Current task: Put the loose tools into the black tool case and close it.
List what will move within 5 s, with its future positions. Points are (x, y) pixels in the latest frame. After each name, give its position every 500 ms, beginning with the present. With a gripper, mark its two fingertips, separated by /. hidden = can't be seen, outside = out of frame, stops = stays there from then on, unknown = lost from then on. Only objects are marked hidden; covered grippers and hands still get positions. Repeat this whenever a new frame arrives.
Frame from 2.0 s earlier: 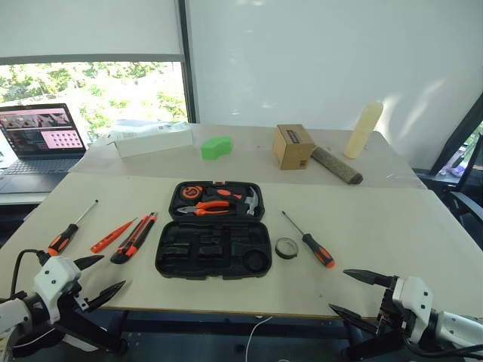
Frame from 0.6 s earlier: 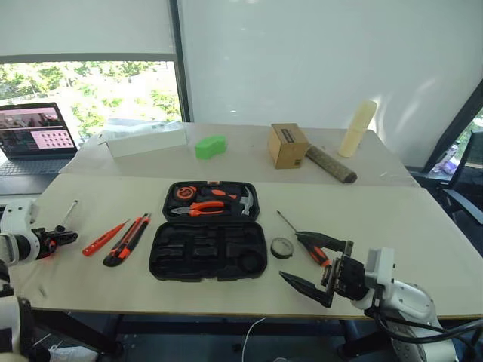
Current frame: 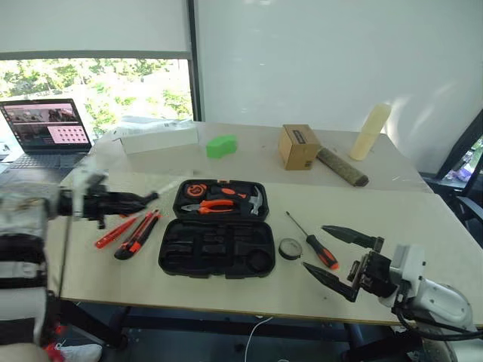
black and orange screwdriver: (147, 201) (205, 228) (207, 225) (206, 224) (207, 225) (213, 228) (212, 228) (212, 227) (212, 227) (210, 227) (207, 226)
black and orange screwdriver: (316, 245) (312, 244) (315, 244) (315, 244) (315, 244) (318, 246) (320, 245) (322, 245) (314, 243) (268, 238) (230, 235)
left gripper: (155, 195)/(158, 197) (202, 225)/(199, 230) (202, 222)/(198, 232) (202, 198)/(202, 207) (209, 219)/(207, 224) (218, 222)/(216, 225) (198, 225)/(198, 238) (177, 230)/(181, 254) (165, 230)/(173, 262) (152, 234)/(164, 262) (140, 238)/(157, 263)
right gripper: (321, 227)/(303, 262) (330, 232)/(309, 265) (331, 238)/(310, 271) (325, 235)/(305, 268) (320, 233)/(300, 266) (327, 240)/(304, 269) (331, 241)/(314, 263) (324, 241)/(315, 255) (312, 239)/(310, 247) (268, 234)/(267, 242) (232, 229)/(232, 238)

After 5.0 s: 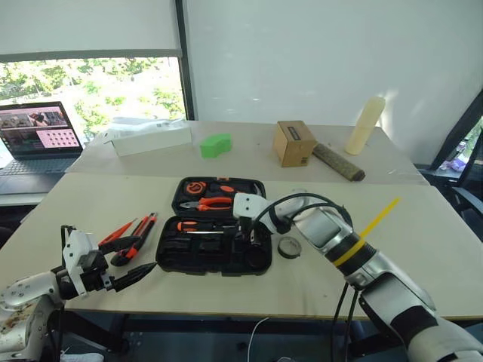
orange voltage tester pen: (112, 237) (110, 238) (108, 239) (105, 240) (103, 242) (105, 241) (103, 241) (104, 241) (111, 238) (108, 238) (105, 235)
orange and black utility knife: (134, 240) (132, 241) (130, 242) (127, 243) (125, 245) (126, 244) (124, 244) (127, 243) (134, 241) stops
left gripper: (140, 238)/(157, 263) (139, 238)/(156, 263) (138, 239)/(156, 263) (137, 240)/(155, 263) (135, 241)/(154, 264) (129, 241)/(149, 263) (129, 241)/(148, 264) (97, 257)/(122, 275) (21, 291)/(58, 296) (79, 235)/(104, 241) (101, 233)/(109, 237)
right gripper: (232, 229)/(232, 238) (234, 222)/(233, 233) (235, 214)/(235, 229) (227, 224)/(227, 230) (224, 230)/(225, 234) (226, 221)/(227, 225) (224, 233)/(226, 237) (239, 234)/(238, 248) (289, 236)/(280, 274) (273, 207)/(262, 244) (267, 217)/(256, 250)

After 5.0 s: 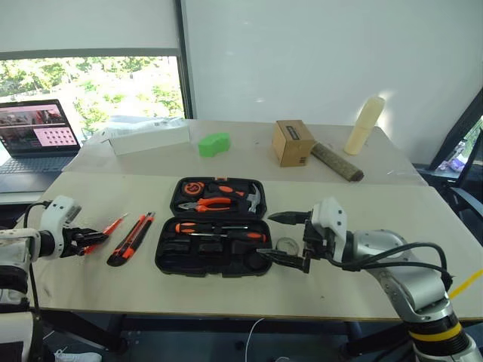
orange voltage tester pen: (105, 235) (155, 221) (191, 233) (200, 237) stops
left gripper: (101, 233)/(109, 237) (149, 217)/(153, 226) (185, 229)/(186, 238) (194, 234)/(194, 242) (193, 229)/(192, 250) (208, 210)/(205, 233) (204, 234)/(202, 238) (207, 241)/(205, 244) (206, 235)/(205, 239) (198, 237)/(197, 241) (200, 235)/(199, 239)
right gripper: (267, 217)/(256, 250) (281, 225)/(270, 259) (284, 228)/(273, 262) (285, 230)/(272, 263) (285, 227)/(271, 260) (282, 230)/(269, 263) (280, 232)/(268, 265) stops

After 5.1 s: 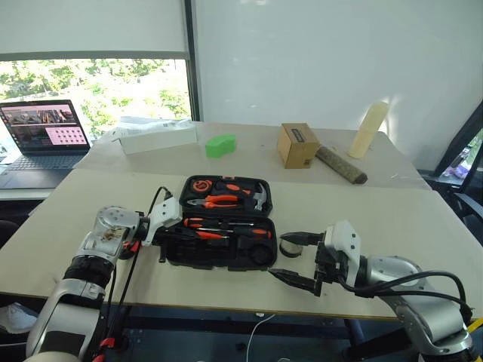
orange and black utility knife: (139, 235) (138, 235) (138, 235) (134, 238) (138, 235) (137, 236) (131, 234) (155, 232) (199, 246) (203, 252) (205, 254)
left gripper: (201, 235)/(199, 239) (205, 234)/(203, 238) (202, 232)/(201, 235) (183, 229)/(183, 237) (89, 240)/(111, 253) (99, 238)/(124, 247) (133, 224)/(150, 233) (155, 226)/(163, 235) (195, 242)/(198, 254) (200, 246)/(203, 262) (203, 237)/(206, 261)
right gripper: (280, 236)/(267, 269) (278, 238)/(266, 271) (278, 239)/(266, 273) (279, 235)/(266, 268) (277, 229)/(265, 266) (272, 224)/(260, 262) (272, 219)/(259, 257) (275, 220)/(262, 257) (279, 222)/(265, 259) stops

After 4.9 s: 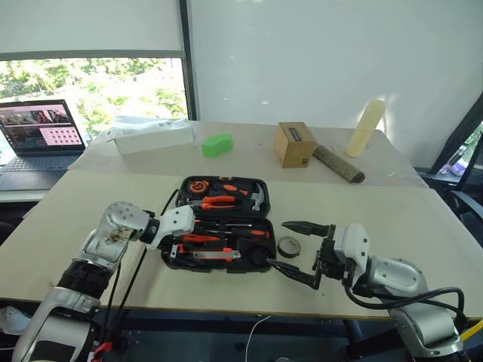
roll of black tape: (289, 247) (289, 247) (290, 247) (288, 248) (288, 248) (287, 247) (289, 248) (281, 238) (259, 246) (260, 253) (260, 257)
left gripper: (200, 243)/(205, 265) (209, 232)/(207, 252) (211, 247)/(209, 251) (210, 252)/(208, 256) (180, 237)/(178, 265) (158, 238)/(160, 271) (166, 238)/(169, 272) (172, 238)/(175, 272) (174, 243)/(176, 279) (173, 243)/(177, 277) (167, 236)/(172, 262)
right gripper: (281, 224)/(266, 259) (281, 222)/(266, 258) (280, 222)/(266, 258) (281, 226)/(267, 262) (343, 263)/(326, 295) (306, 236)/(300, 271) (287, 250)/(286, 266) (281, 241)/(278, 251) (259, 249)/(255, 262) (258, 246)/(258, 263) (257, 234)/(262, 255)

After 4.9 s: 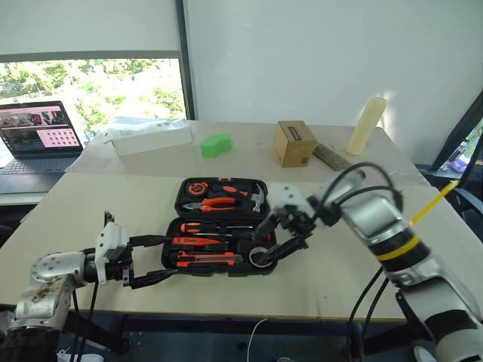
black and orange screwdriver: (211, 227) (208, 228) (211, 227) (210, 227) (214, 227) (224, 228) (232, 233) (228, 233) (220, 234) (217, 233) (216, 234)
black and orange screwdriver: (239, 235) (235, 235) (239, 235) (237, 235) (241, 235) (251, 238) (260, 242) (256, 242) (250, 242) (246, 241) (245, 241)
orange voltage tester pen: (198, 241) (194, 241) (198, 241) (196, 241) (201, 240) (211, 241) (218, 246) (215, 246) (208, 248) (204, 248) (202, 248)
orange and black utility knife: (206, 259) (203, 259) (206, 257) (204, 258) (209, 257) (217, 259) (226, 264) (222, 265) (216, 268) (213, 267) (212, 267)
roll of black tape: (260, 257) (257, 256) (260, 256) (259, 256) (262, 256) (272, 262) (282, 267) (278, 265) (274, 266) (270, 264) (269, 265)
black tool case: (220, 228) (217, 228) (221, 228) (219, 228) (223, 228) (234, 231) (243, 235) (238, 234) (232, 234) (228, 233) (227, 234)
left gripper: (173, 239)/(178, 271) (142, 223)/(147, 225) (163, 229)/(166, 232) (161, 224)/(164, 227) (168, 225)/(171, 228) (180, 225)/(183, 228) (186, 235)/(188, 240) (179, 215)/(181, 218) (189, 203)/(190, 207) (185, 204)/(185, 209) (182, 206)/(182, 210)
right gripper: (252, 237)/(258, 262) (276, 224)/(278, 227) (274, 223)/(276, 226) (278, 234)/(280, 237) (277, 237)/(279, 241) (288, 245)/(289, 249) (298, 250)/(299, 254) (290, 220)/(292, 224) (278, 209)/(280, 213) (268, 211)/(269, 215) (265, 208)/(266, 212)

